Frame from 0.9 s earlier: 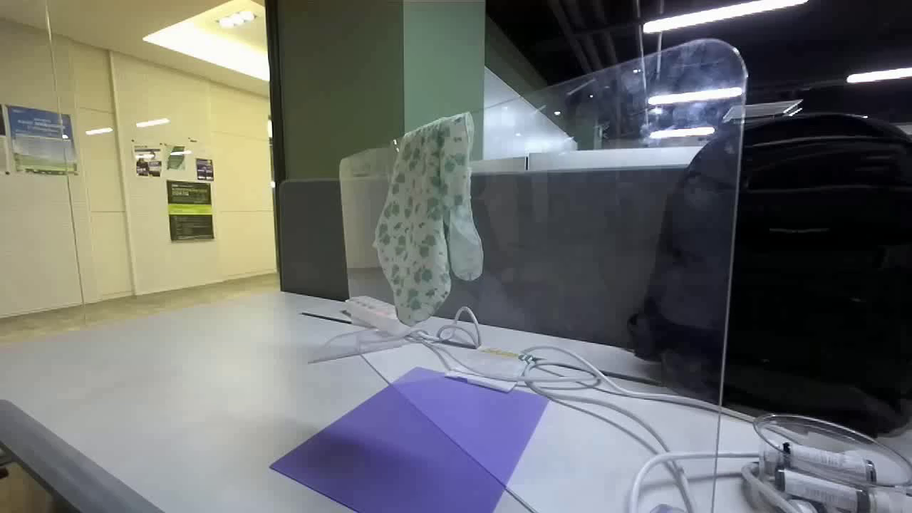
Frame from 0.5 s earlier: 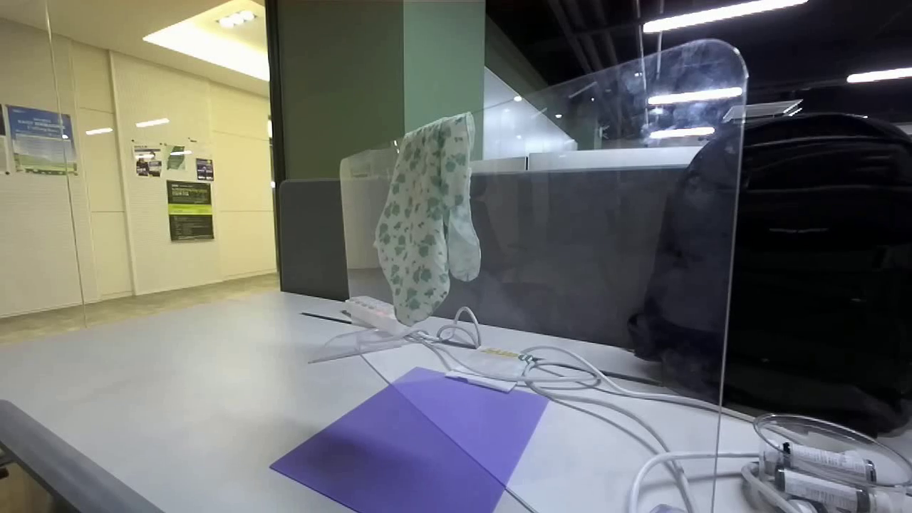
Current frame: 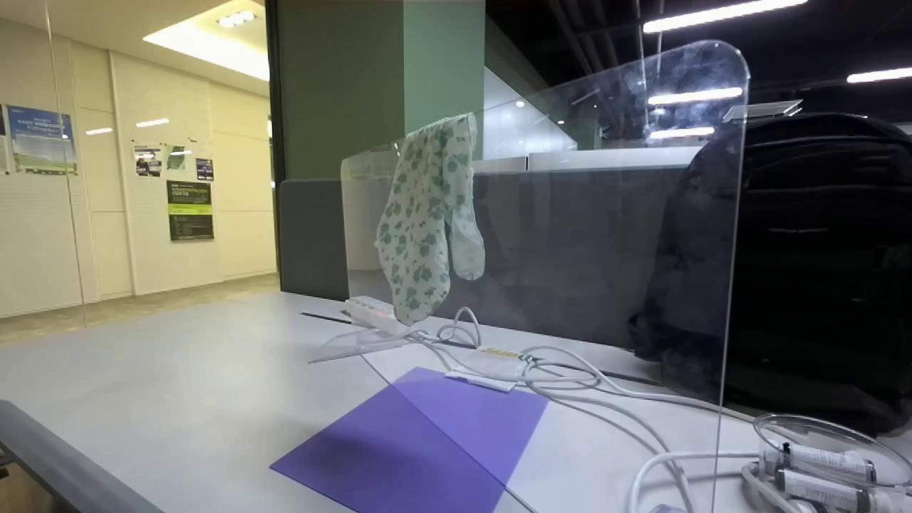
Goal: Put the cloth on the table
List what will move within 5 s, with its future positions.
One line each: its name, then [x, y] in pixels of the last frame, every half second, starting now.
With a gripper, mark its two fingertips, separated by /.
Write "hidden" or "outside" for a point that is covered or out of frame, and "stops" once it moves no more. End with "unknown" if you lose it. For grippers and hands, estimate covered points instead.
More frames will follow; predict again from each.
white cloth with green pattern: [428, 219] [428, 219] [428, 219] [428, 219] [428, 219] [427, 219] [425, 219] [420, 219] [405, 218] [353, 239] [327, 292]
black robot gripper: outside [349, 24]/[423, 0] [361, 63]/[435, 32] [372, 98]/[444, 66] [379, 120]/[445, 100] [385, 143]/[446, 130] [410, 142]/[438, 138] [423, 140]/[430, 138] [387, 157]/[394, 155] [303, 203]/[312, 202] [281, 216]/[306, 211]

